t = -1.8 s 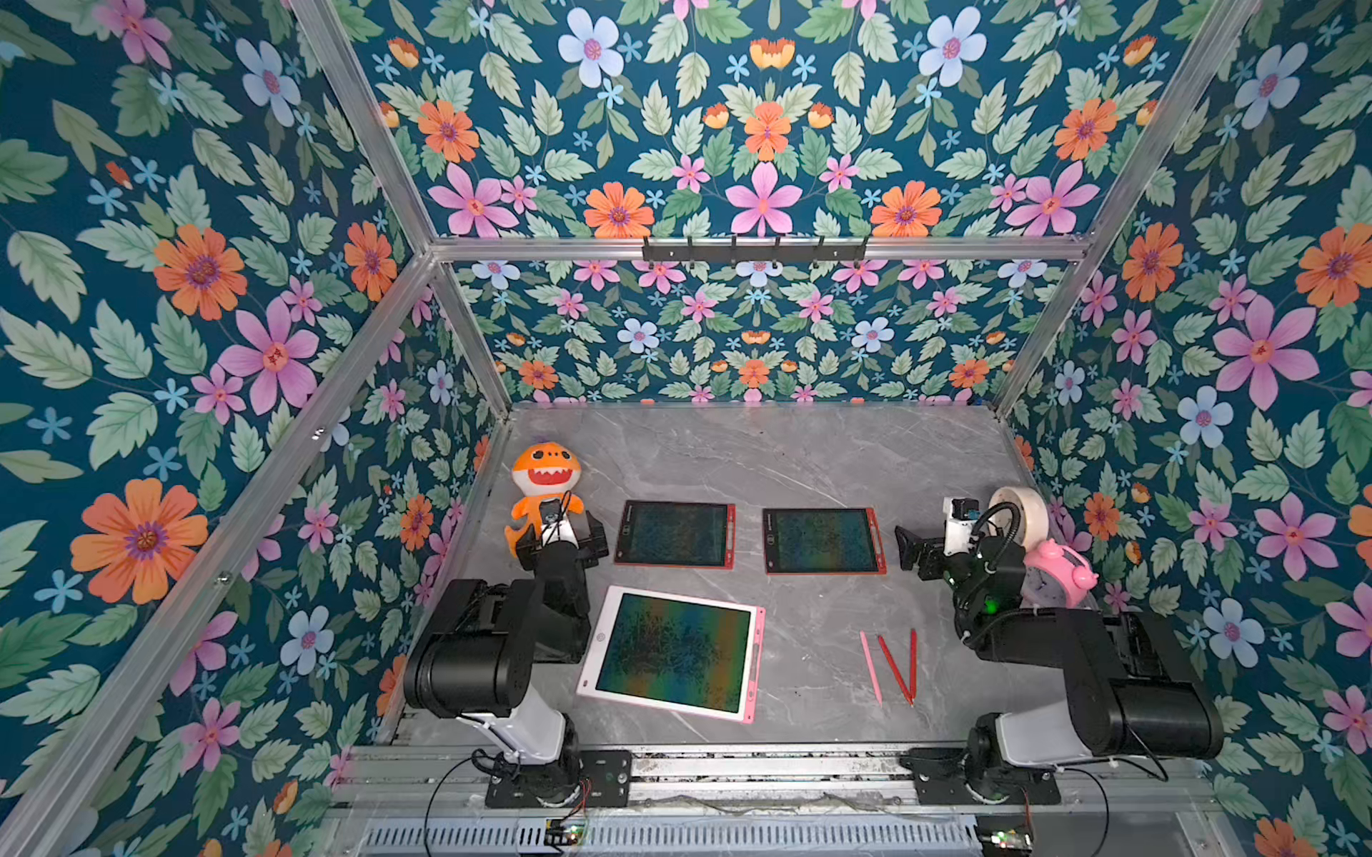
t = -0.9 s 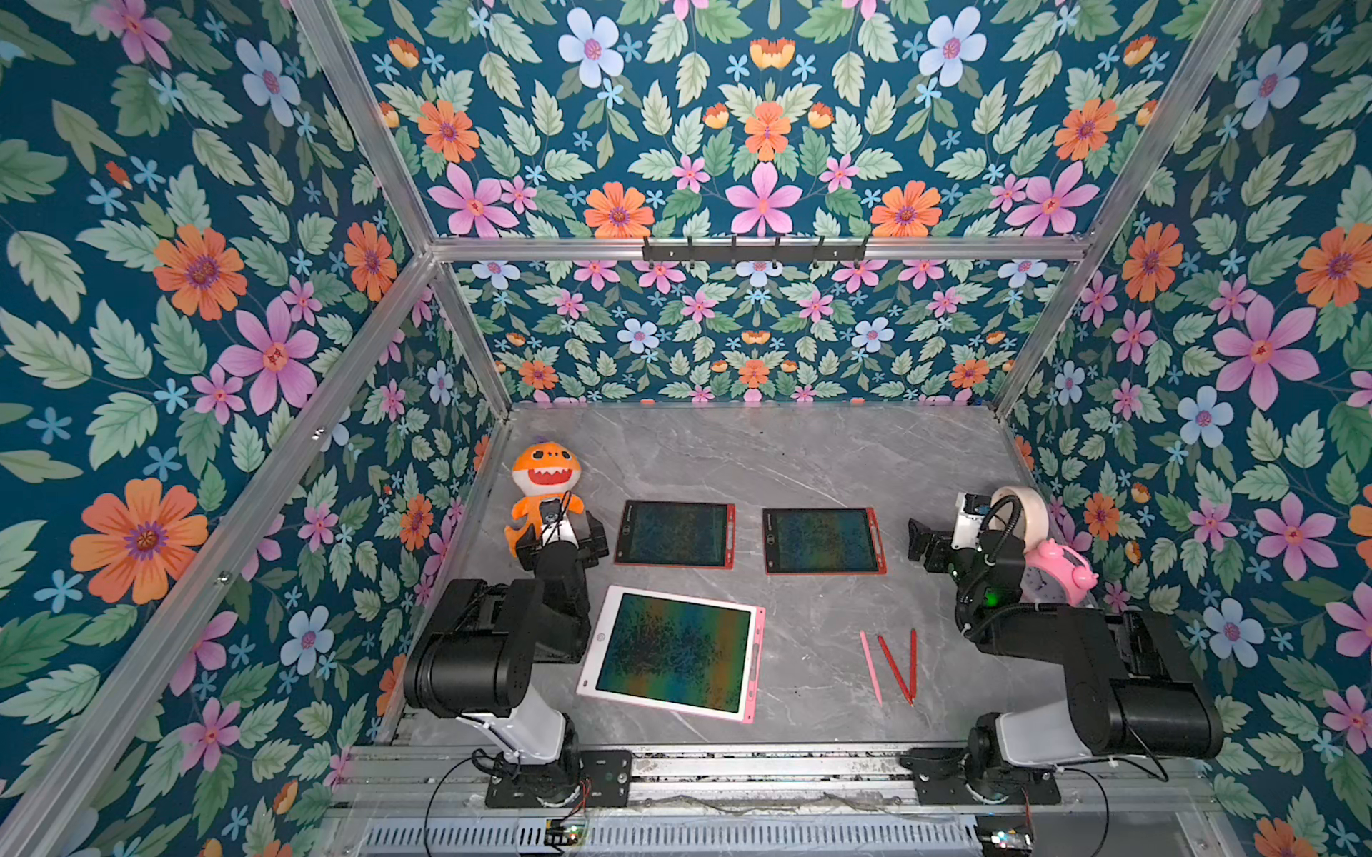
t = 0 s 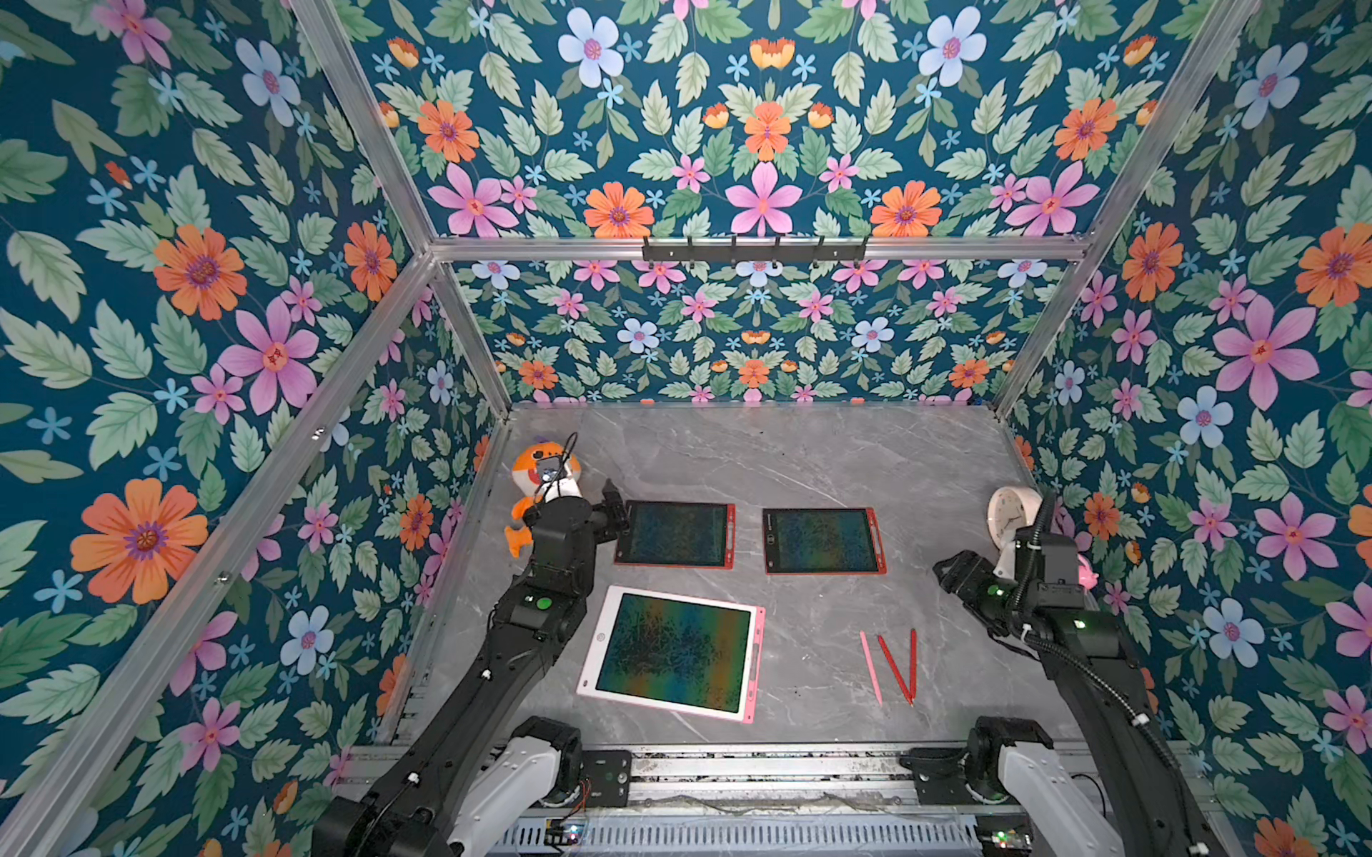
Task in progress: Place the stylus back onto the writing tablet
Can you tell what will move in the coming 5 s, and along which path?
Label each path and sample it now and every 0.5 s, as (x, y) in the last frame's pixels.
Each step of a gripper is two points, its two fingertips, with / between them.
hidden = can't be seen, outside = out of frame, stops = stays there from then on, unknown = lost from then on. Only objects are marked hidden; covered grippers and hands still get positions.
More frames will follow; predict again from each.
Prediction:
red stylus: (913, 662) (914, 662) (918, 663) (922, 664) (911, 631) (903, 572) (892, 529) (885, 527) (881, 530) stops
robot's left gripper: (557, 496)/(609, 482) (619, 556)/(668, 557) (625, 563)/(673, 564) (628, 564)/(676, 567) (628, 566)/(680, 567) (659, 553)/(704, 552) (728, 522)/(753, 521) (775, 533)/(779, 532) (774, 542)/(774, 542) (769, 553)/(769, 553) (774, 553)/(774, 553)
robot's right gripper: (935, 566)/(963, 592) (913, 648)/(936, 663) (910, 653)/(928, 665) (919, 665)/(921, 666) (920, 662)/(921, 663) (900, 562)/(901, 562) (892, 520)/(893, 520) (886, 518)/(887, 518) (880, 524)/(881, 524) stops

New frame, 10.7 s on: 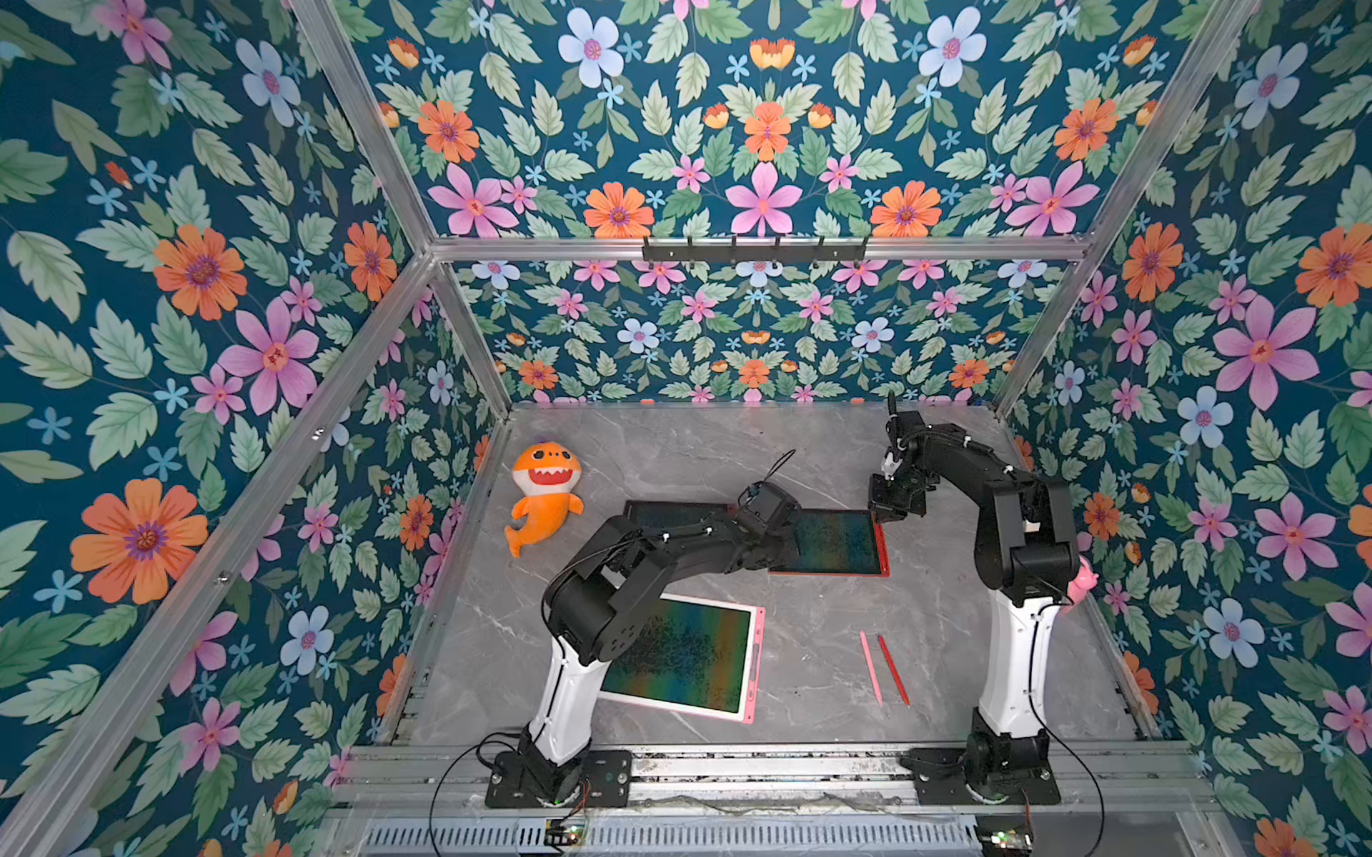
robot's left gripper: (785, 549)/(785, 549) (785, 548)/(785, 548) (784, 550)/(784, 550) (784, 550)/(784, 550) (784, 550)/(784, 550) (785, 550)/(785, 550) (785, 549)/(785, 549) (784, 550)/(784, 550) (759, 528)/(761, 528) (664, 581)/(689, 577) (619, 603)/(652, 593)
robot's right gripper: (878, 520)/(878, 520) (881, 523)/(881, 523) (885, 533)/(885, 533) (877, 548)/(878, 548) (879, 549)/(880, 549) (885, 561)/(887, 561) (885, 567)/(886, 567) (886, 562)/(888, 562) (908, 534)/(926, 539) (886, 611)/(910, 619) (877, 647)/(909, 660)

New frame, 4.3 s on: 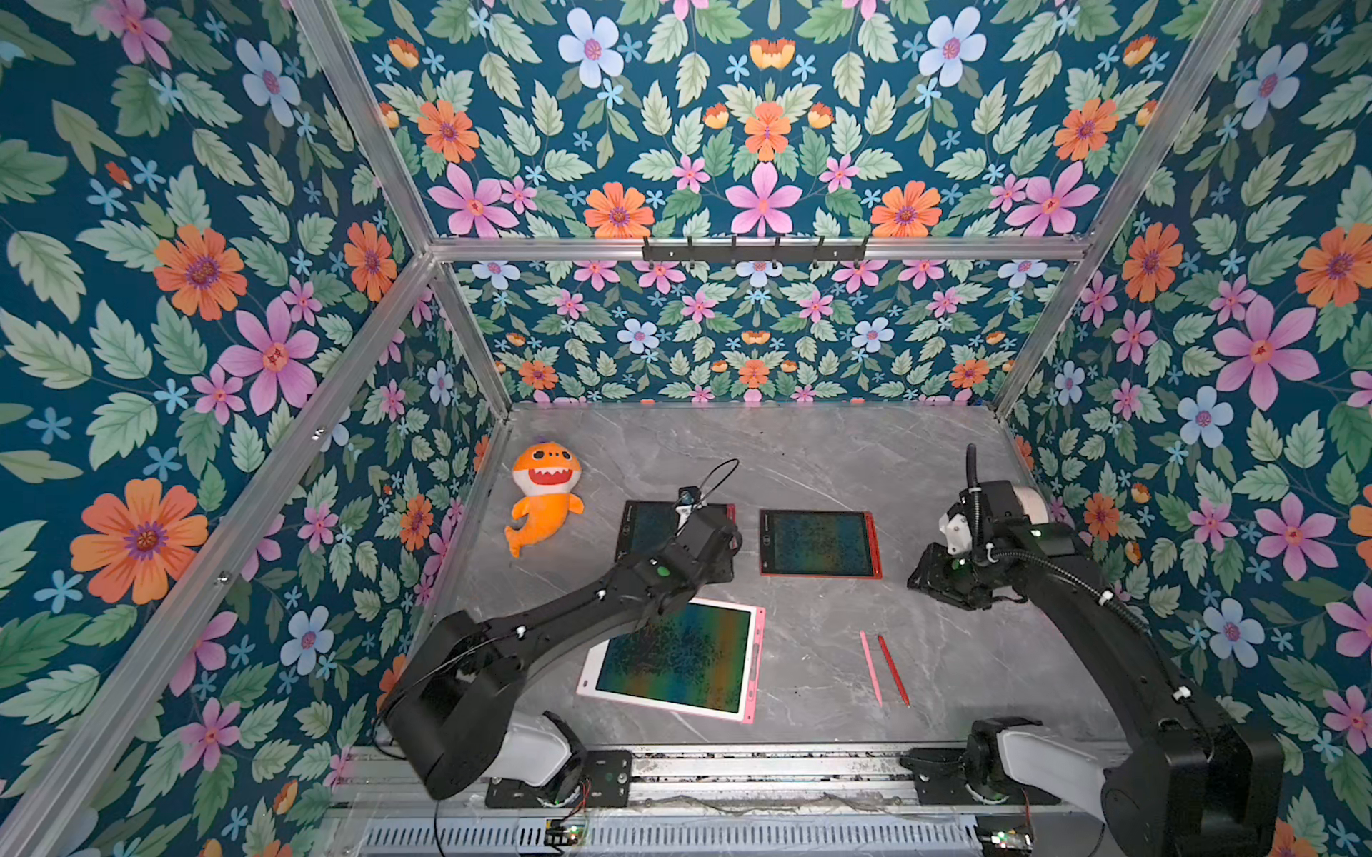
red stylus: (894, 668) (894, 668) (895, 669) (894, 675) (892, 686) (891, 666) (883, 617) (853, 579) (806, 530) (767, 513) (744, 519)
robot's left gripper: (702, 550)/(723, 548) (631, 602)/(660, 594) (609, 604)/(646, 593) (609, 608)/(644, 598) (615, 607)/(647, 598) (620, 601)/(648, 593) (624, 596)/(650, 589) (612, 564)/(643, 554) (614, 531)/(628, 528) (627, 519)/(627, 519) (626, 531)/(626, 531)
robot's right gripper: (908, 583)/(927, 591) (875, 638)/(911, 651) (883, 656)/(910, 667) (887, 670)/(900, 674) (890, 696)/(892, 697) (884, 650)/(885, 650) (889, 627)/(889, 627) (857, 576)/(857, 576) (804, 521)/(804, 521) (768, 507)/(768, 507) (744, 522)/(744, 522)

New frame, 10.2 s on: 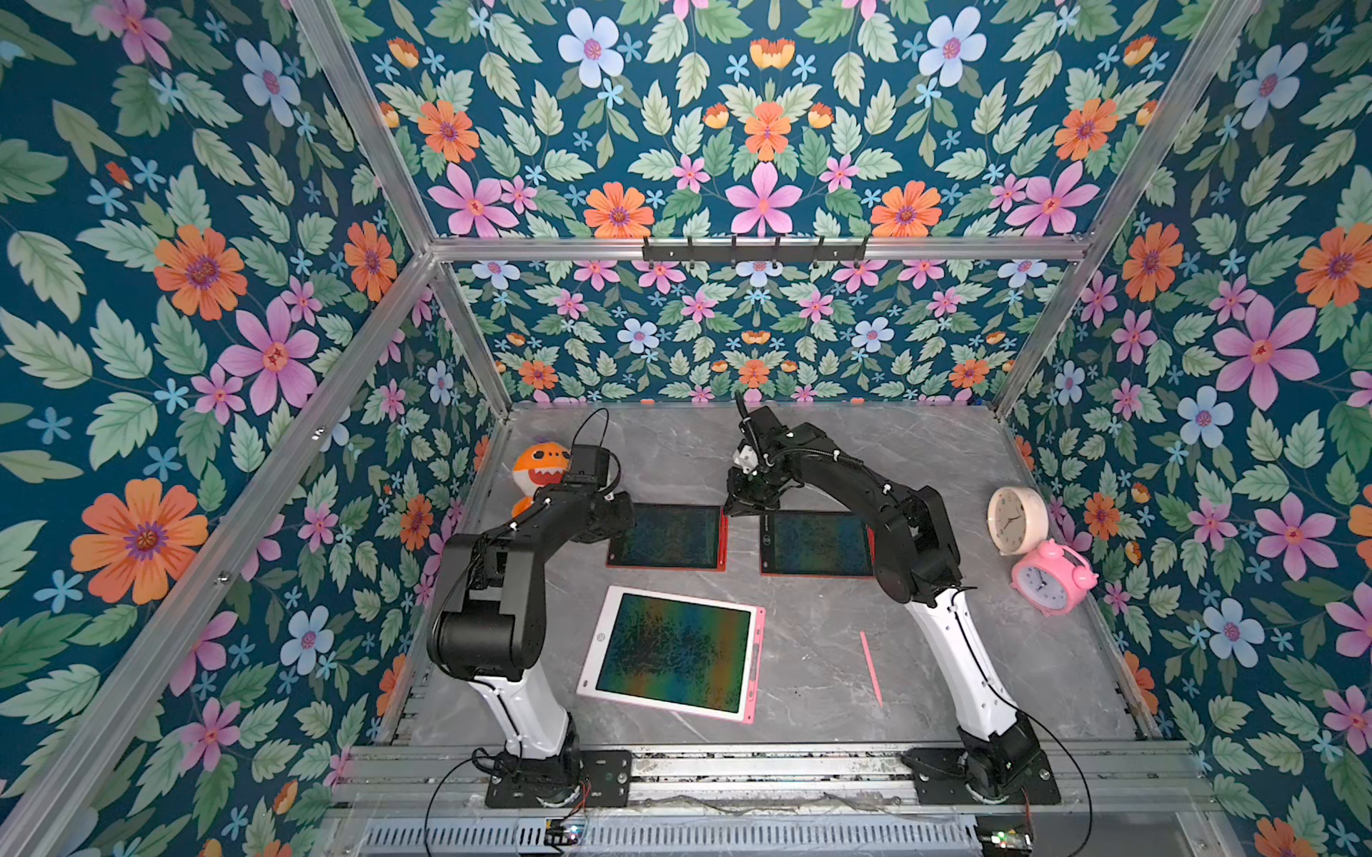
robot's left gripper: (622, 522)/(622, 522) (617, 534)/(617, 534) (614, 531)/(614, 531) (614, 529)/(614, 529) (615, 532)/(615, 532) (616, 530)/(616, 530) (616, 530)/(616, 530) (616, 530)/(616, 530) (618, 530)/(618, 530) (604, 519)/(618, 513) (592, 562)/(613, 555)
robot's right gripper: (725, 510)/(730, 512) (722, 514)/(723, 515) (722, 526)/(722, 526) (725, 531)/(725, 531) (737, 534)/(737, 534) (727, 536)/(727, 536) (720, 553)/(721, 553) (721, 556)/(721, 556) (723, 560)/(723, 560) (739, 552)/(752, 552) (806, 598)/(828, 600)

